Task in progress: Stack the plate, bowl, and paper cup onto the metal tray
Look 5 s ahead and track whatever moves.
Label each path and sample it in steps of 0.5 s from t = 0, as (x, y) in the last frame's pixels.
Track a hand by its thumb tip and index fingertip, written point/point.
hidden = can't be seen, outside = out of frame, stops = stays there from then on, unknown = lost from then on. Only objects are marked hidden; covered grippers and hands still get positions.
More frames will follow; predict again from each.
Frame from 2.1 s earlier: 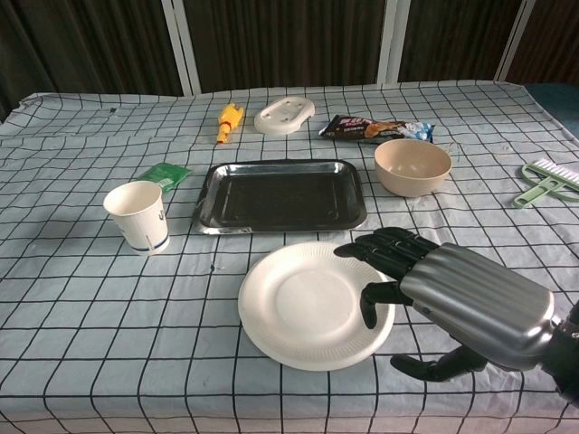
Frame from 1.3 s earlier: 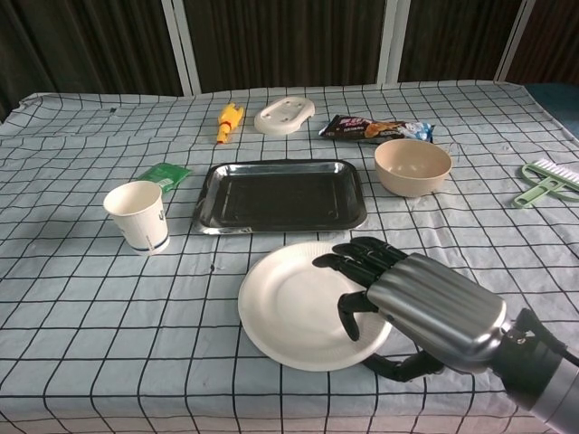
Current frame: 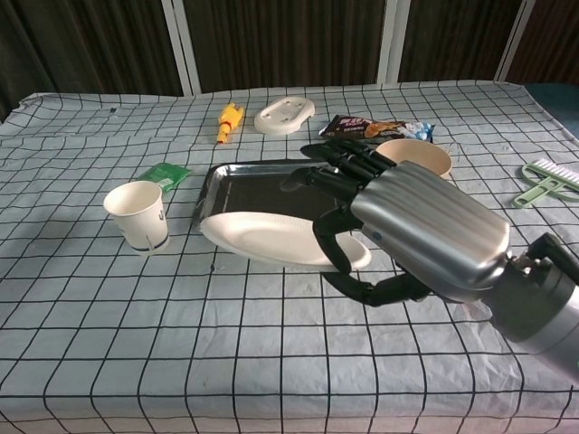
white paper plate: (286, 241) (296, 168) (287, 177) (277, 185) (279, 191) stops
beige bowl: (413, 167) (413, 167) (413, 167) (413, 167) (413, 167) (413, 167) (413, 167) (413, 167) (410, 166) (381, 152) (325, 149)
right robot hand: (325, 274)/(346, 270) (331, 198)/(331, 188) (301, 197)/(311, 193) (288, 215)/(284, 193) (291, 225)/(263, 168) (296, 221)/(255, 140) (387, 196)/(342, 114) (433, 199)/(406, 148) (430, 193)/(421, 170) (397, 165)/(390, 148) (343, 156)/(335, 140)

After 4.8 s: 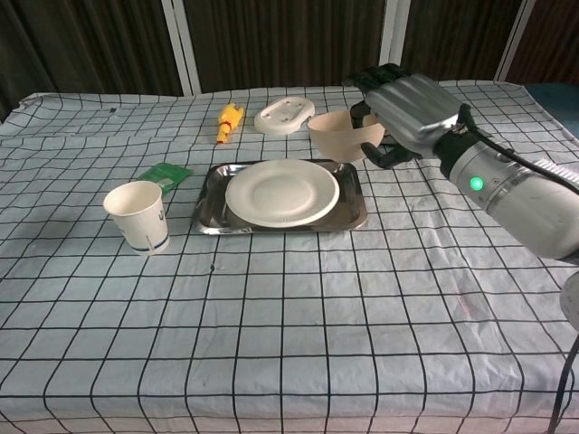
beige bowl: (346, 136) (294, 168) (289, 174) (288, 174) (287, 175) (287, 175) (287, 175) (287, 175) (287, 175) (286, 174) (280, 173)
white paper cup: (138, 217) (138, 217) (138, 217) (138, 217) (138, 217) (138, 217) (139, 217) (143, 210) (166, 174) (221, 121) (247, 136)
left robot hand: outside outside outside outside outside (64, 228)/(95, 173) (114, 233)/(133, 197) (135, 225)/(139, 203) (150, 191)/(152, 173) (204, 136)/(207, 114) (233, 146)/(236, 126)
right robot hand: (365, 146)/(357, 128) (310, 173)/(302, 159) (293, 190)/(279, 171) (297, 206)/(266, 139) (417, 189)/(385, 92) outside outside outside outside outside outside

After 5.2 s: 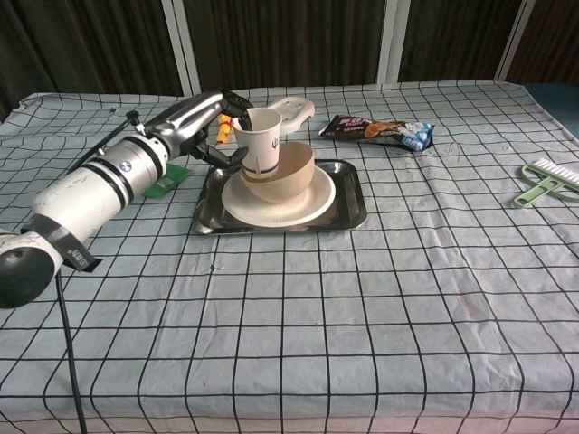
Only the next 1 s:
white paper cup: (258, 142) (269, 152) (284, 165)
left robot hand: (245, 150)/(248, 130) (256, 161)/(259, 141) (262, 175)/(273, 128)

